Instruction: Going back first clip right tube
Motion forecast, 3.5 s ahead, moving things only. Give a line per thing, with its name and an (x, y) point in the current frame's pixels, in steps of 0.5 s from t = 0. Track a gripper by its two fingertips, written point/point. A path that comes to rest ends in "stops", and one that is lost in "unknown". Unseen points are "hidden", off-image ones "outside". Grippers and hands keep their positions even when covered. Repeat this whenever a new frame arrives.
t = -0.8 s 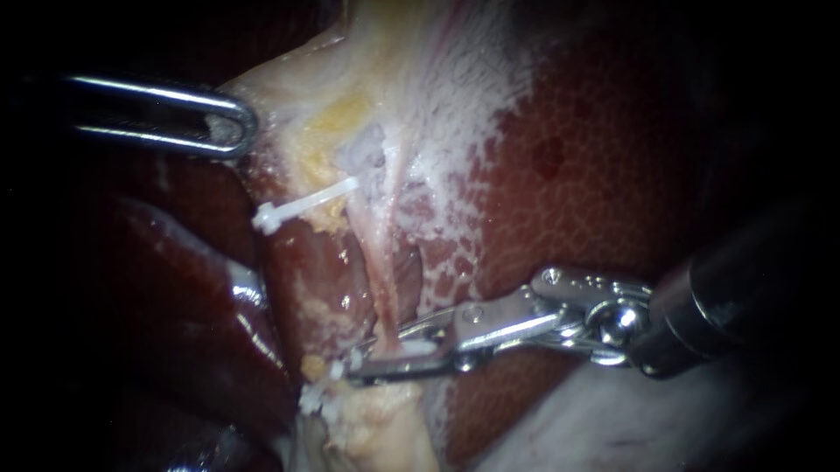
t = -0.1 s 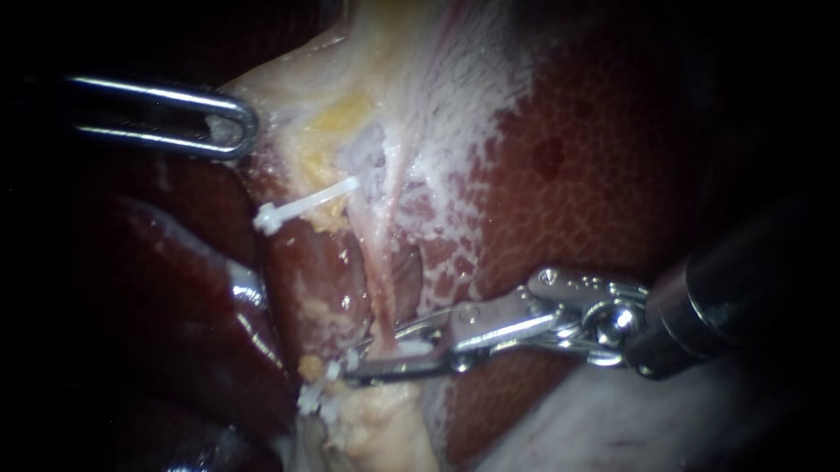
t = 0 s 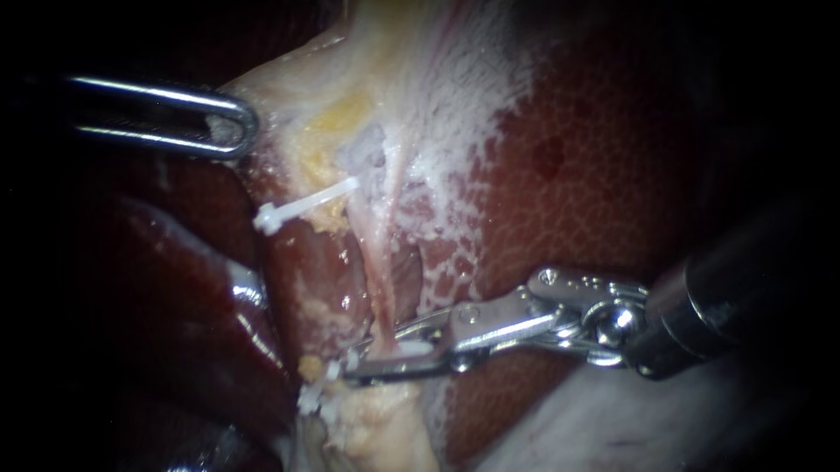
pale gallbladder tissue: (357, 110) (357, 110) (357, 110) (357, 110) (359, 111) (368, 116) (389, 129) (396, 132)
white surgical clip: (390, 354) (392, 347) (390, 346) (391, 347) (393, 347) (400, 347) (416, 347) (419, 347)
left gripper: (256, 135)/(249, 128) (256, 135)/(249, 128) (256, 135)/(249, 128) (256, 135)/(250, 129) (259, 137)/(252, 130) (274, 147)/(266, 141) (331, 192)/(324, 185) (349, 206)/(341, 198)
right gripper: (345, 378)/(352, 351) (360, 410)/(366, 335) (368, 409)/(361, 324) (410, 395)/(398, 310) (474, 353)/(461, 261) (513, 327)/(498, 232) (523, 329)/(507, 235) (526, 328)/(512, 233)

